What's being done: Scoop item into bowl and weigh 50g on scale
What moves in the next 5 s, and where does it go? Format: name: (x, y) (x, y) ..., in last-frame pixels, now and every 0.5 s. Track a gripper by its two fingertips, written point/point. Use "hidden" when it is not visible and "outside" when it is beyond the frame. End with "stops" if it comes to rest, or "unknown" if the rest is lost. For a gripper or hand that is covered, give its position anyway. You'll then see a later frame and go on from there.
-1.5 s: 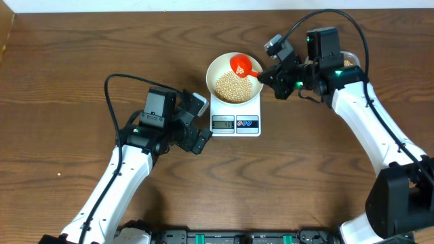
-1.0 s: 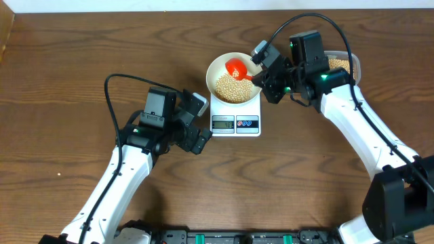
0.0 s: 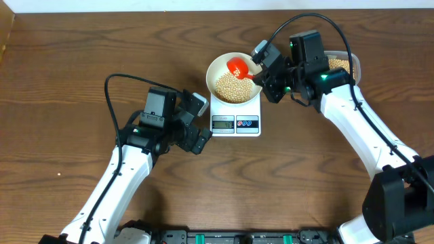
red measuring scoop: (243, 71) (243, 71) (243, 70) (243, 71) (243, 72) (243, 73) (243, 73) (245, 66) (245, 64) (263, 52) (305, 41)
robot's right gripper: (254, 79)/(254, 79) (254, 79)/(254, 79) (255, 79)/(255, 79) (255, 79)/(255, 79) (255, 80)/(255, 80) (255, 80)/(255, 80) (255, 80)/(255, 80) (258, 73)/(258, 73) (258, 71)/(258, 71) (262, 63)/(262, 63) (320, 55)/(320, 55)

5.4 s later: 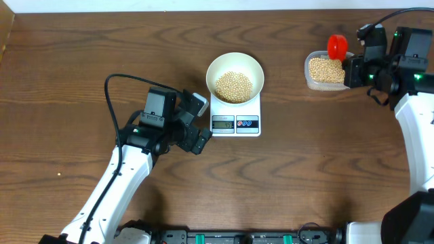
red measuring scoop: (340, 53) (332, 64) (329, 68) (326, 70) (325, 69) (324, 65) (304, 57) (267, 65) (245, 70) (242, 75) (241, 74)
robot's right gripper: (344, 63)/(344, 63) (335, 72)/(335, 72) (331, 77)/(331, 77) (328, 77)/(328, 77) (328, 76)/(328, 76) (333, 73)/(333, 73) (311, 65)/(311, 65) (276, 69)/(276, 69) (259, 78)/(259, 78) (250, 83)/(250, 83) (252, 82)/(252, 82)

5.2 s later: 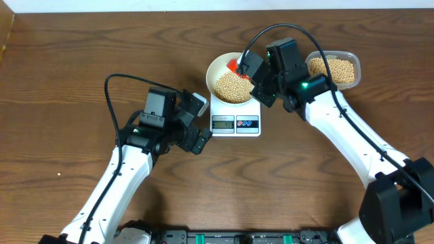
red measuring scoop: (241, 73) (270, 50) (305, 47) (341, 51) (351, 60) (351, 65) (349, 71) (347, 75) (348, 78) (345, 79) (340, 79)
robot's right gripper: (252, 79)/(252, 79) (278, 59)/(278, 59) (323, 52)/(323, 52) (347, 62)/(347, 62) (359, 69)/(359, 69) (349, 71)/(349, 71) (347, 72)/(348, 73) (345, 72)/(351, 76) (339, 71)/(360, 88) (348, 87)/(371, 107) (357, 83)/(390, 91)

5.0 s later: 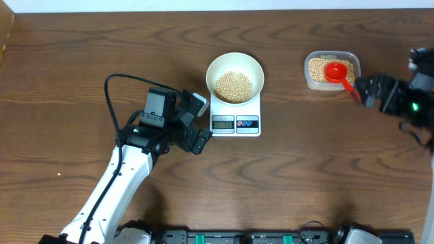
robot's left gripper: (188, 114)/(211, 131) (188, 114)/(211, 131) (188, 114)/(211, 131) (188, 114)/(211, 131) (188, 114)/(210, 131) (188, 114)/(211, 131) (188, 114)/(210, 131) (188, 114)/(210, 131) (177, 115)/(203, 134) (138, 124)/(174, 137) (138, 134)/(172, 144)
robot's right gripper: (357, 81)/(388, 90) (371, 106)/(417, 109) (355, 118)/(402, 117) (337, 134)/(378, 134) (331, 136)/(369, 136) stops

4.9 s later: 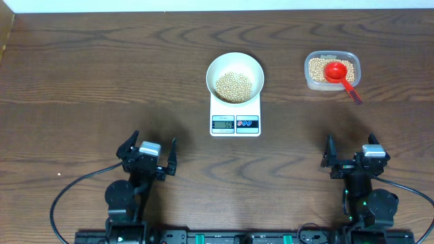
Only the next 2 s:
robot's left gripper: (139, 132)/(172, 142) (130, 135)/(166, 142) stops

